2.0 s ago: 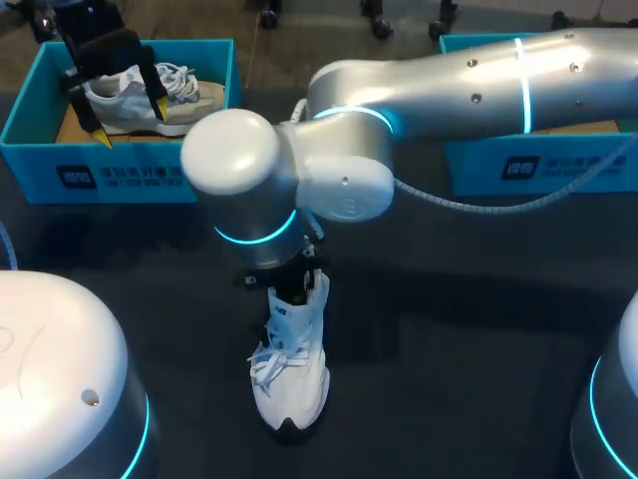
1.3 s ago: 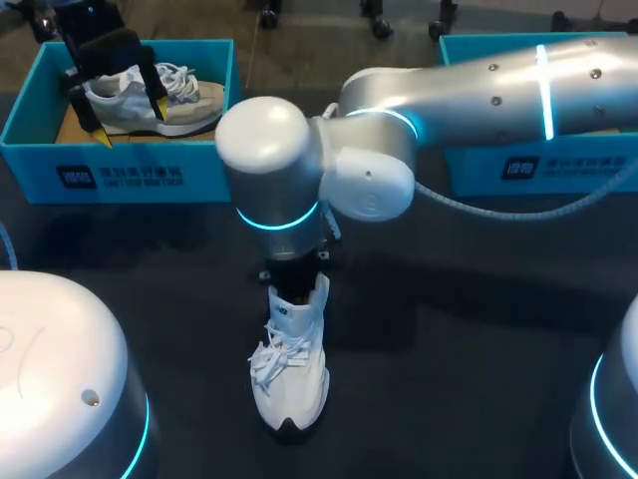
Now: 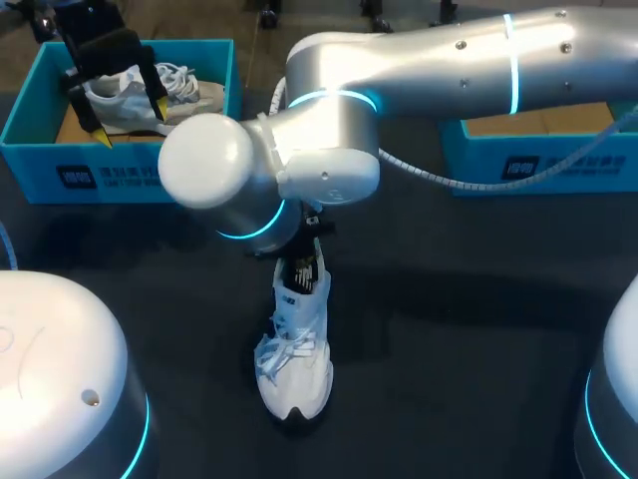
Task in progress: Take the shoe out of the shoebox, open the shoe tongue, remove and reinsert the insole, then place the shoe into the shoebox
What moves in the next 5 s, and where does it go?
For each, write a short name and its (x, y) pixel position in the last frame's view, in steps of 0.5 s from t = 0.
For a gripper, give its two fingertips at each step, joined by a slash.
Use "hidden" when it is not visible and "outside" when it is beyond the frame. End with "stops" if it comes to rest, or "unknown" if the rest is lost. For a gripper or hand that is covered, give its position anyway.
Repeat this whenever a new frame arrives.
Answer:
robot's right gripper: (307, 257)/(307, 257) (306, 271)/(306, 271) (295, 291)/(295, 291) (298, 262)/(298, 262) (296, 275)/(296, 275) (293, 277)/(293, 277) (296, 271)/(296, 271) (300, 261)/(300, 261) (303, 269)/(303, 269) (310, 280)/(310, 280) (303, 287)/(303, 287)

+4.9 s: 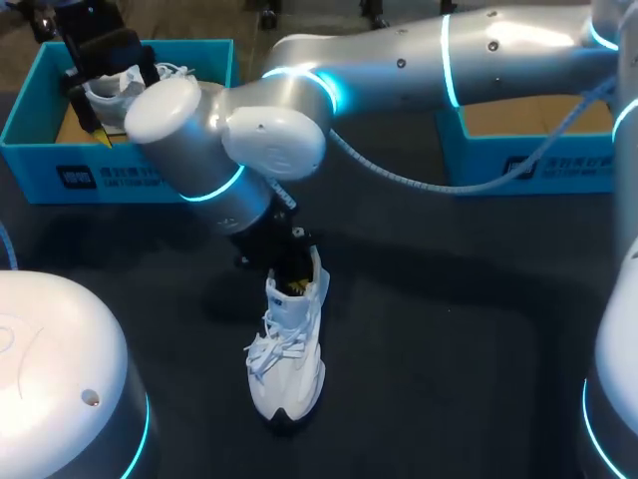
robot's right gripper: (304, 288)/(304, 288) (306, 277)/(306, 277) (316, 291)/(316, 291) (309, 289)/(309, 289) (299, 270)/(299, 270) (292, 291)/(302, 290) (265, 296)/(314, 291) (257, 305)/(310, 294) (254, 325)/(308, 309) (249, 353)/(306, 331) (256, 367)/(284, 355)

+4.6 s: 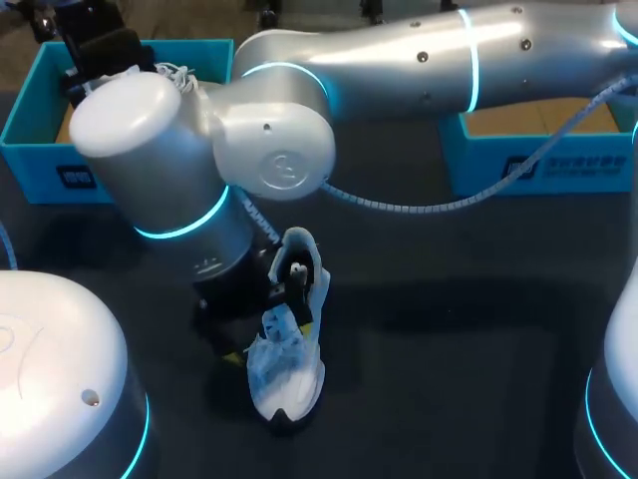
robot's right gripper: (245, 358)/(303, 336) (266, 363)/(286, 354) (287, 320)/(302, 316) (294, 303)/(306, 300) (278, 302)/(288, 300) (290, 304)/(301, 302) (290, 304)/(303, 302) (299, 301)/(311, 300) (296, 275)/(310, 273) (285, 259)/(325, 236) (285, 263)/(312, 224)

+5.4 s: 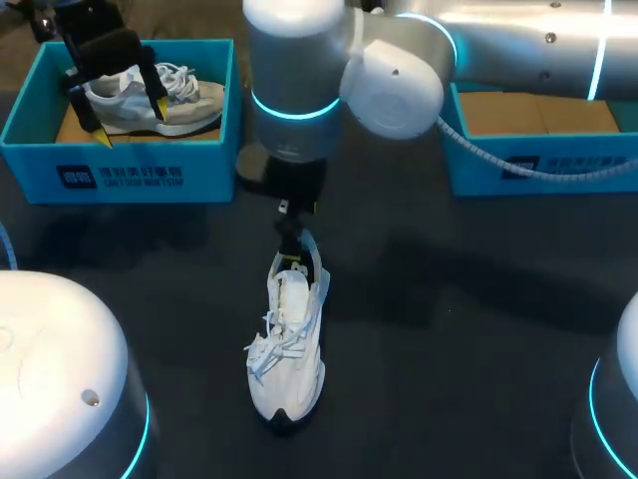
white sneaker: (288, 331) (288, 331) (288, 331) (287, 328) (294, 309) (324, 277) (380, 236) (446, 191) (512, 146) (580, 90) (600, 63)
robot's right gripper: (294, 258)/(308, 215) (303, 253)/(314, 211) (298, 261)/(308, 222) (300, 258)/(306, 238) (310, 241)/(311, 236) (333, 190)/(334, 184) (354, 176)/(354, 170) (400, 121)/(400, 115) (473, 72)/(472, 66) (546, 18)/(544, 13) (564, 3)/outside

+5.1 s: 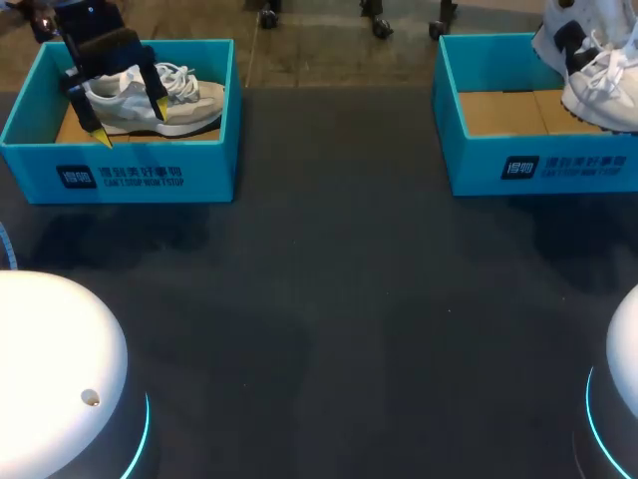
white sneaker: (602, 60) (613, 46) (616, 40) (587, 28) (577, 27) (565, 32) (560, 53) (553, 71) (554, 93) (554, 107) (553, 121)
robot's right gripper: (564, 3)/outside outside outside outside outside outside outside outside outside (636, 99)/outside (634, 121)/outside

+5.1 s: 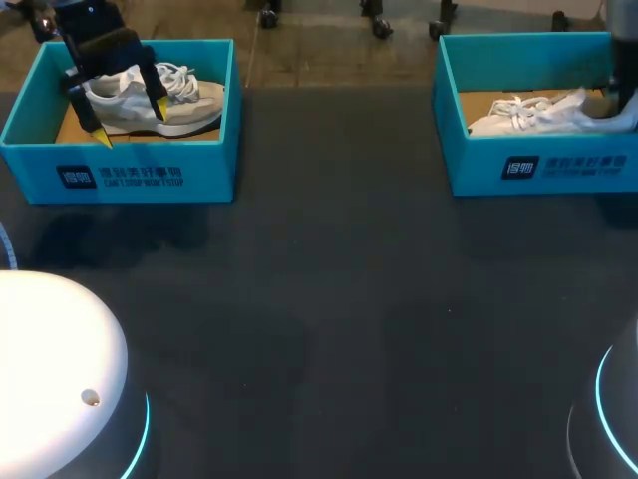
white sneaker: (553, 124) (550, 132) stops
robot's left gripper: (159, 121)/(111, 146) (159, 121)/(111, 146) (159, 121)/(111, 146) (159, 121)/(111, 146) (159, 121)/(111, 146) (159, 121)/(111, 146) (159, 121)/(111, 146) (123, 93)/(71, 110) (110, 77)/(59, 86) (98, 68)/(50, 72) (101, 52)/(55, 56)
robot's right gripper: (632, 125)/outside (624, 136)/(630, 135) (619, 147)/(625, 146) (609, 143)/(636, 141) (608, 117)/outside (616, 94)/outside (612, 101)/outside stops

